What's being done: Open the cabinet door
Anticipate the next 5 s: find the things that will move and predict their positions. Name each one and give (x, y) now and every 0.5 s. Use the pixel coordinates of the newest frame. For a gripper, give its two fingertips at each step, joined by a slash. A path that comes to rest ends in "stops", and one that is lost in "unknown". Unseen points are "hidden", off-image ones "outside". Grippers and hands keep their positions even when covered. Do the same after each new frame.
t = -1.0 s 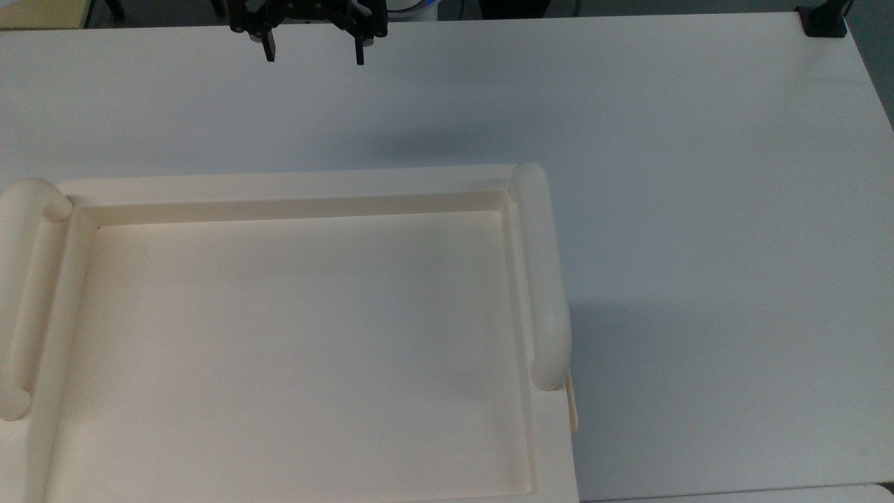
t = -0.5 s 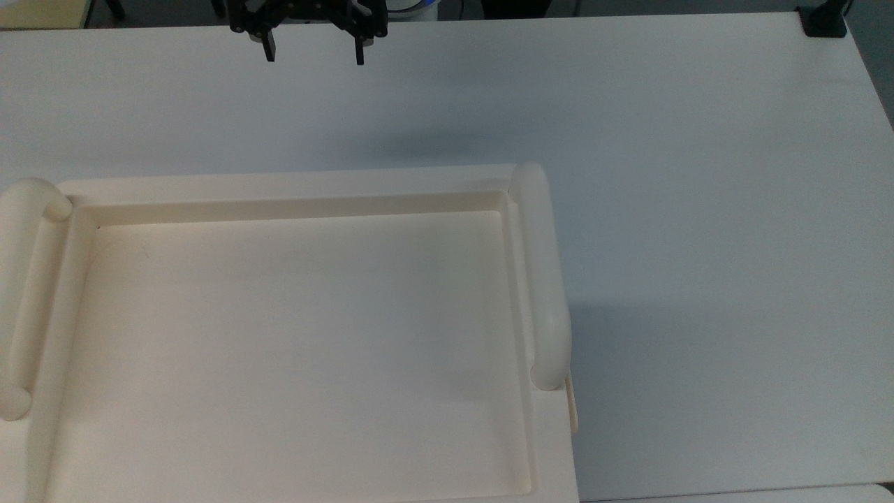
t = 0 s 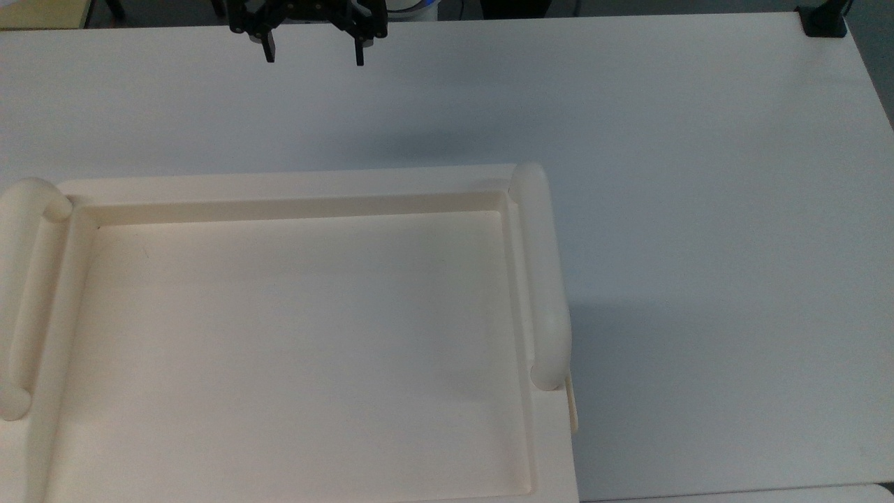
gripper: (277, 56)/(358, 59) (292, 72)/(377, 75) (351, 132)/(442, 140) (377, 196)/(474, 200) (391, 218)/(481, 218) (424, 226)/(473, 224) (441, 227)/(461, 226) (442, 203)/(456, 202) (385, 134)/(447, 133) (361, 109)/(455, 109) (379, 122)/(488, 118)

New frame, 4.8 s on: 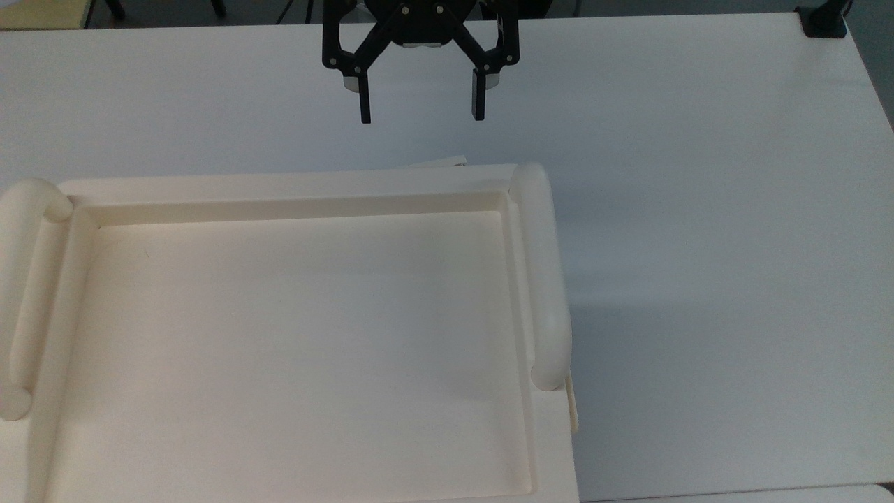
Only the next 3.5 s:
cream cabinet door: (319, 219) (319, 219) (318, 218) (313, 204) (293, 179) (236, 145) (185, 136) (156, 138)
gripper: (369, 120)/(472, 118) (405, 151)/(514, 144) (430, 184)/(533, 175) (416, 179)/(516, 170) (396, 127)/(488, 119) (343, 70)/(430, 68) (222, 45)/(312, 56) (251, 55)/(338, 62)

